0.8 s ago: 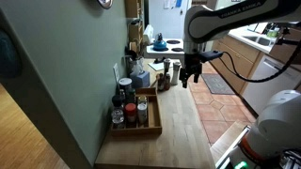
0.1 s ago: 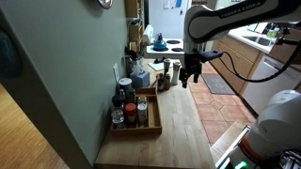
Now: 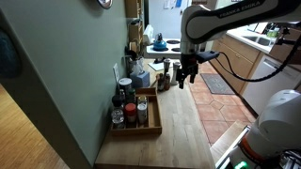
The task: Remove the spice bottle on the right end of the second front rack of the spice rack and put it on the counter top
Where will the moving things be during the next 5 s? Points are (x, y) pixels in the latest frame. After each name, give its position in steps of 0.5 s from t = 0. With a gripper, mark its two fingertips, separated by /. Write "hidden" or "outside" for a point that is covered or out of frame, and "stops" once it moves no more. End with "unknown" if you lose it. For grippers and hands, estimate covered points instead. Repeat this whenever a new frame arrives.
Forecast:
spice bottle with yellow lid: (143, 104) (143, 104) (143, 104) (143, 104) (143, 104) (143, 104) (143, 104) (143, 104) (143, 103) (143, 100) (146, 94)
gripper: (192, 83)/(182, 89) (174, 85)/(165, 92) (164, 84)/(153, 89) (159, 89)/(146, 93) (157, 88)/(144, 92) (152, 92)/(140, 96) (150, 94)/(138, 99) (149, 96)/(138, 99) (148, 97)/(138, 99) (146, 97)/(139, 99) (145, 88)/(138, 89)

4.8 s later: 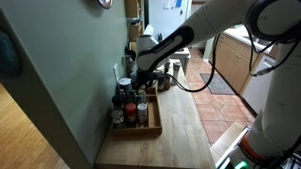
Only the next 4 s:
spice bottle with yellow lid: (142, 96) (152, 90) (163, 84) (168, 84) (170, 90) (171, 95) (171, 96) stops
gripper: (145, 93)/(138, 94) (148, 80)/(140, 80) (166, 75)/(159, 74) (175, 84)/(168, 83) (177, 91)/(171, 89) (176, 94)/(170, 92) (173, 95)/(167, 92) (171, 95)/(163, 89) (172, 90)/(160, 86)

